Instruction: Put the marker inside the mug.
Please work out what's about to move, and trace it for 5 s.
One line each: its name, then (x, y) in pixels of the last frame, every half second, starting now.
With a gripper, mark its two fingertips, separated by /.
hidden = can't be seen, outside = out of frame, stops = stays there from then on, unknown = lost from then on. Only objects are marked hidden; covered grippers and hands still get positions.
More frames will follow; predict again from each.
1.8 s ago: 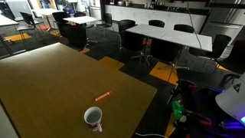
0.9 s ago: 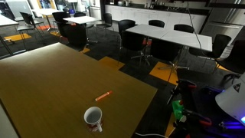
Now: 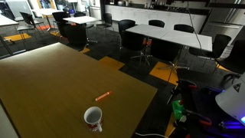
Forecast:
gripper: (170, 1)/(168, 4) (156, 6)/(156, 10) (145, 15)/(151, 22) (138, 28)/(149, 34) (138, 30)/(149, 36) (133, 41)/(148, 46) (130, 57)/(147, 59) (125, 66)/(141, 70) (122, 74)/(136, 80) (117, 80)/(130, 86) (116, 84)/(127, 90)

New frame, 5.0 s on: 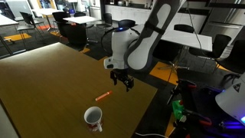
orange marker: (103, 96) (103, 96) (103, 96) (103, 96) (103, 96) (103, 96) (103, 96) (103, 96) (103, 95) (103, 95) (104, 90)
gripper: (116, 84)/(127, 90) (116, 84)/(127, 90) (116, 85)/(127, 91) (111, 87)/(122, 93) (108, 88)/(118, 95) (103, 89)/(112, 95) (102, 90)/(111, 96) (101, 91)/(109, 97) (102, 94)/(105, 96) (102, 94)/(104, 95) (103, 90)/(105, 91)

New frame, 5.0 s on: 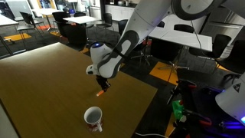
orange marker: (104, 90) (107, 87) (110, 84) (109, 85) (109, 86) (109, 88) (112, 91) (110, 96) (106, 99) (103, 102) (101, 106)
gripper: (103, 90)/(105, 91) (107, 84)/(109, 86) (109, 83)/(111, 84) (109, 84)/(111, 85) (107, 84)/(110, 85) (108, 88)/(111, 89) (111, 92)/(114, 91) (109, 97)/(112, 97) (104, 102)/(107, 102) (103, 102)/(106, 102) (99, 108)/(102, 108)

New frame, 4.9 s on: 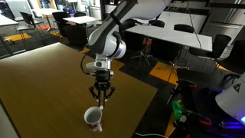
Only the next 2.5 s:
orange marker: (101, 105) (99, 108) (96, 111) (94, 114) (95, 115) (96, 117)
gripper: (100, 107)/(103, 107) (94, 111)/(98, 111) (91, 116)/(94, 116) (92, 115)/(96, 115) (85, 113)/(100, 114) (78, 110)/(98, 111)

